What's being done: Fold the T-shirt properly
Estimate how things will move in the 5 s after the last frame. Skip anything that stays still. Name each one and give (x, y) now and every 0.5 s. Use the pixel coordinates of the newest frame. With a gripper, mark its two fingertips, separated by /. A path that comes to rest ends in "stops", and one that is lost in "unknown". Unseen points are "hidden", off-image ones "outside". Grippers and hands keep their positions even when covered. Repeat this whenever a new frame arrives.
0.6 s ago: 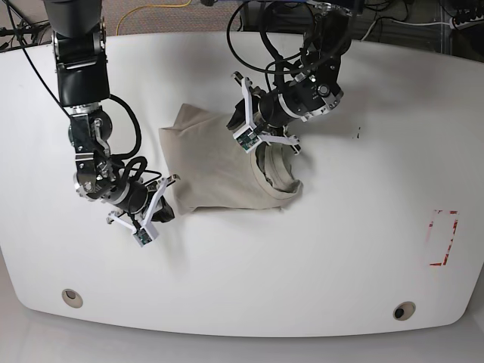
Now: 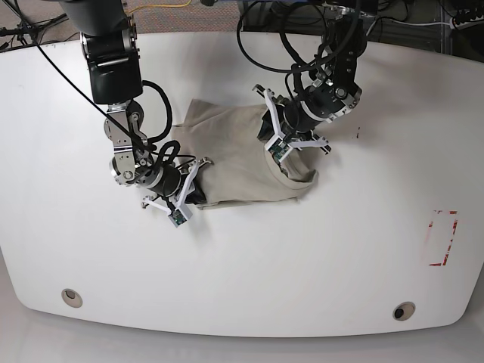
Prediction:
beige T-shirt: (244, 155) (248, 155) (253, 155) (261, 155) (272, 157) (281, 158) (289, 162) (294, 165) (297, 164) (299, 164) (369, 151)
robot's left gripper: (267, 149)/(260, 143) (283, 152)/(276, 147) (293, 167)/(288, 161) (306, 187)/(301, 180) (321, 225)/(316, 218) (320, 221)/(315, 214) (328, 217)/(321, 211) (297, 216)/(269, 204) (291, 190)/(262, 182) (311, 174)/(283, 166) (376, 159)/(350, 152)
robot's right gripper: (203, 202)/(202, 203) (199, 188)/(199, 189) (196, 164)/(195, 164) (212, 146)/(211, 147) (218, 141)/(217, 142) (242, 127)/(241, 128) (233, 137)/(232, 138) (185, 153)/(183, 154) (173, 152)/(172, 153) (172, 147)/(171, 148) (172, 142)/(171, 142)

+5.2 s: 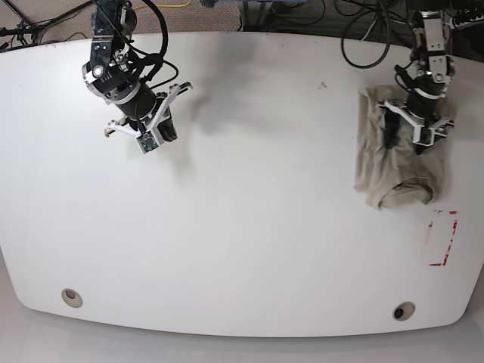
beige T-shirt: (403, 145) (455, 139) (461, 139) (467, 140) stops
robot's left gripper: (413, 151)/(387, 146) (464, 142)/(440, 138) (479, 151)/(456, 145) (478, 167)/(455, 158) (436, 176)/(408, 164) (401, 110)/(371, 100) (374, 17)/(344, 5) outside outside outside (358, 4)/(337, 1)
robot's right gripper: (173, 140)/(172, 141) (174, 131)/(173, 132) (181, 127)/(180, 127) (190, 134)/(189, 135) (173, 138)/(172, 138) (156, 102)/(154, 102) (161, 43)/(160, 43) outside outside outside outside

